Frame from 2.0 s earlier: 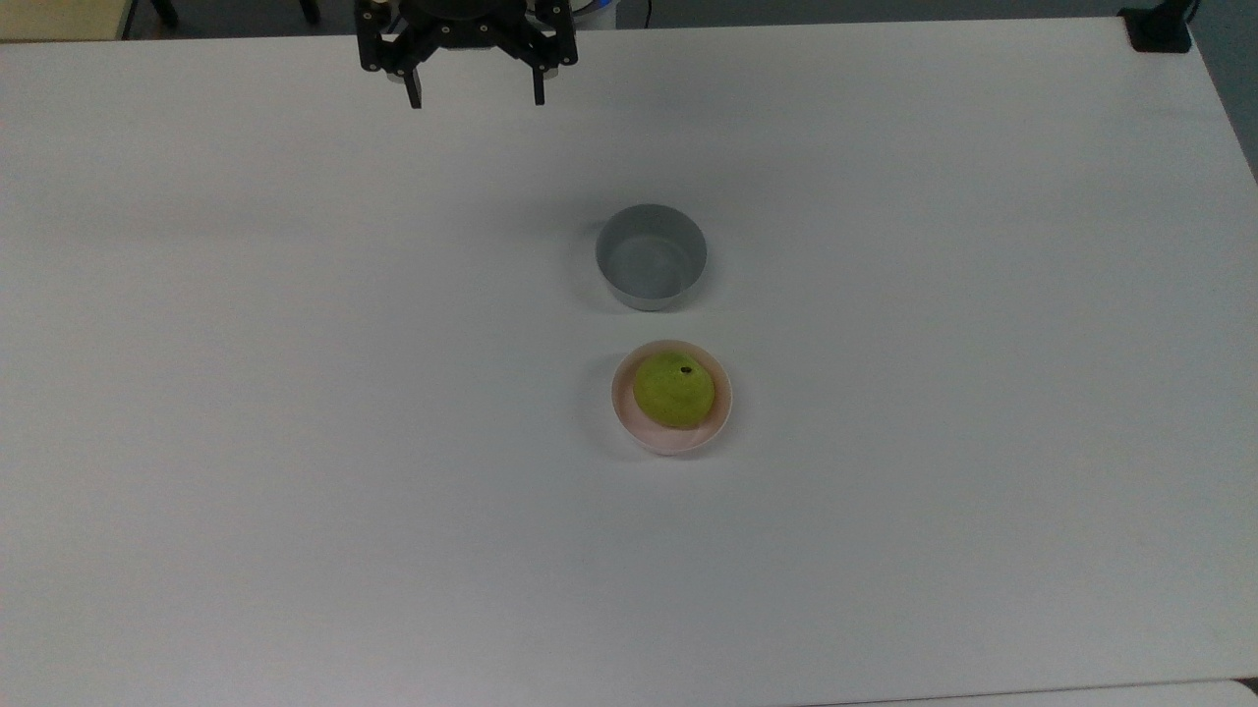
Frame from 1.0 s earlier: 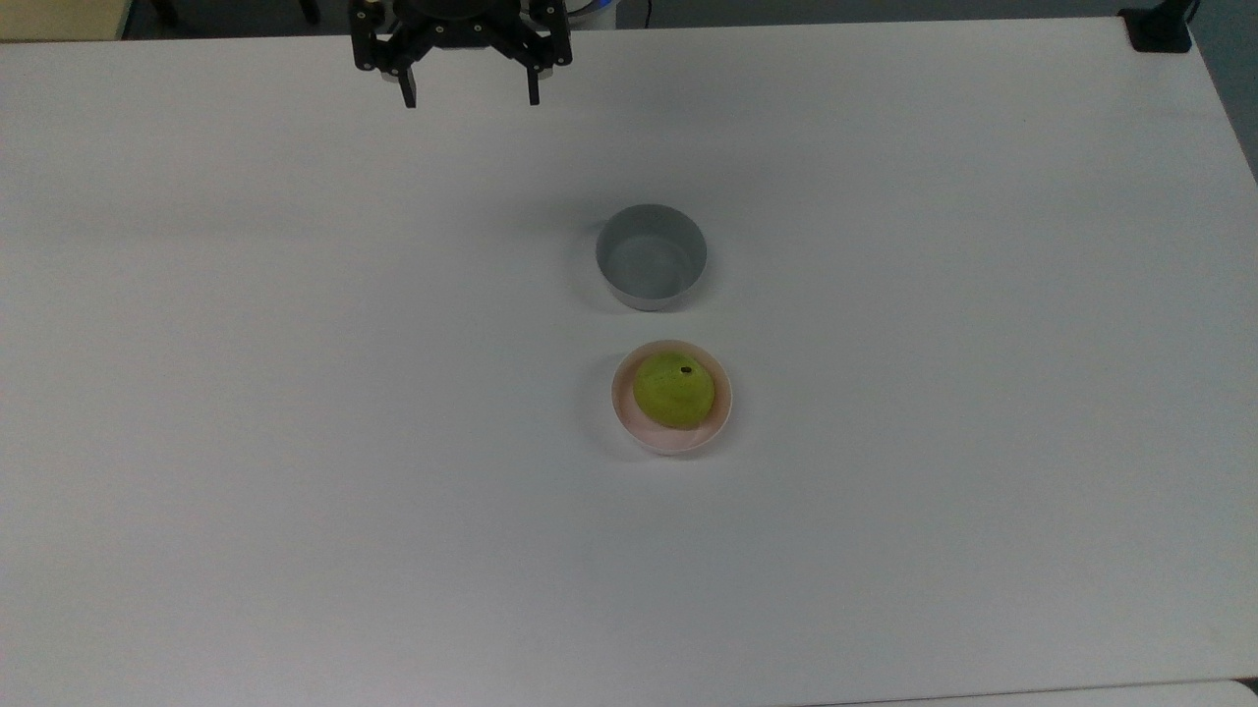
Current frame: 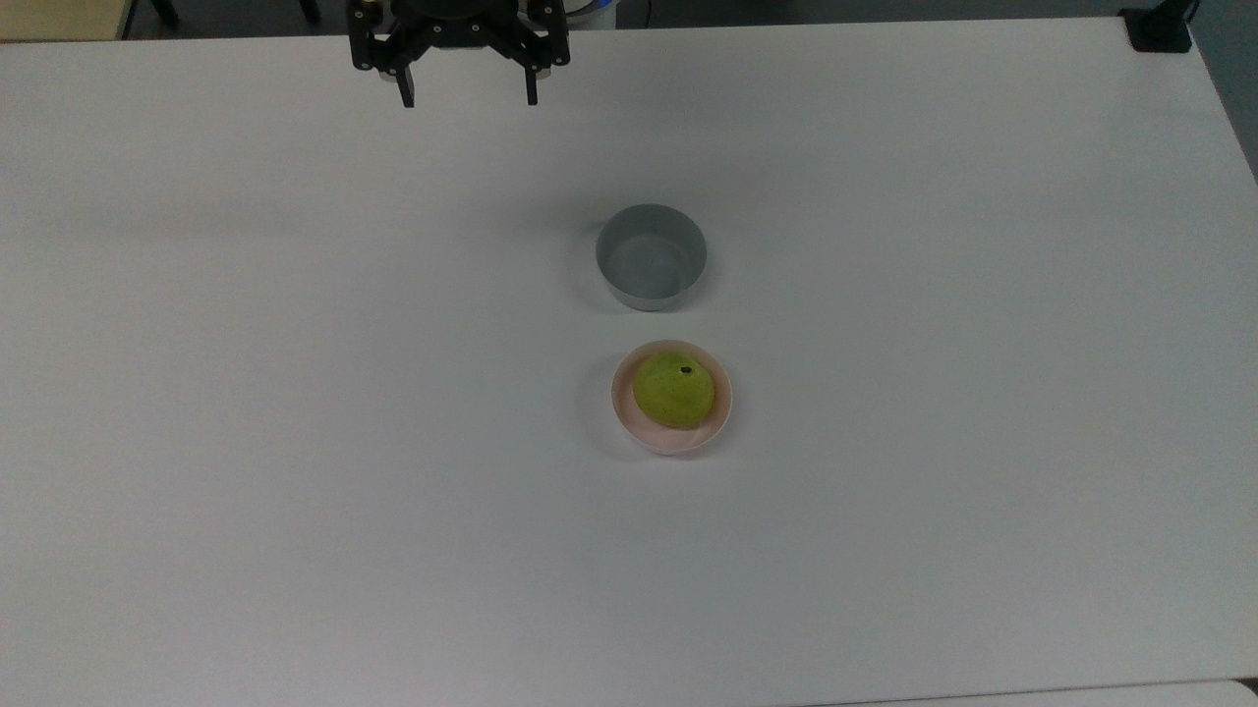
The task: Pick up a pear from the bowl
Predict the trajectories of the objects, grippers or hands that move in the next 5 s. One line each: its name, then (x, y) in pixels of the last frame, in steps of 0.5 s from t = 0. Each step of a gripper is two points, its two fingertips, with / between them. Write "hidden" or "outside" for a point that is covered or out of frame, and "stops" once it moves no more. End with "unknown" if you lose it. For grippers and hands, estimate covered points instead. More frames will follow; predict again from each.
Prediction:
gripper: (417, 100)/(527, 98) (439, 138)/(552, 134) (549, 236)/(657, 229) (612, 306)/(709, 298) (630, 358)/(720, 347) (636, 377)/(719, 365) (637, 383)/(713, 371) (640, 394)/(710, 383) (641, 395)/(704, 385) (642, 395)/(701, 386) (643, 392)/(693, 385)

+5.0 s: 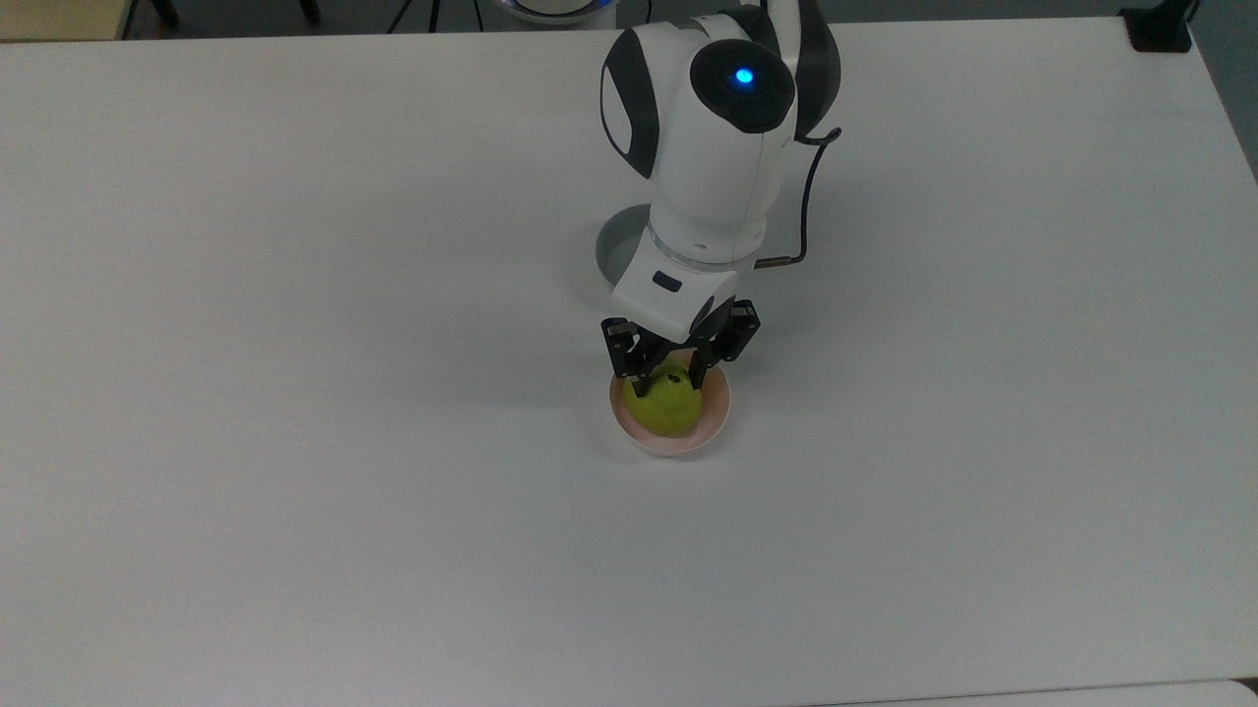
green pear: (662, 399) (661, 390) (657, 351) (566, 317) (419, 336) (396, 385) (399, 410) (403, 420) stops
gripper: (643, 392)/(693, 385) (642, 384)/(690, 377) (637, 344)/(690, 338) (564, 301)/(621, 299) (375, 320)/(436, 320) (363, 378)/(420, 377) (367, 401)/(422, 400) (371, 410)/(425, 409) (346, 404)/(440, 403) (359, 313)/(465, 315) (445, 170)/(555, 173)

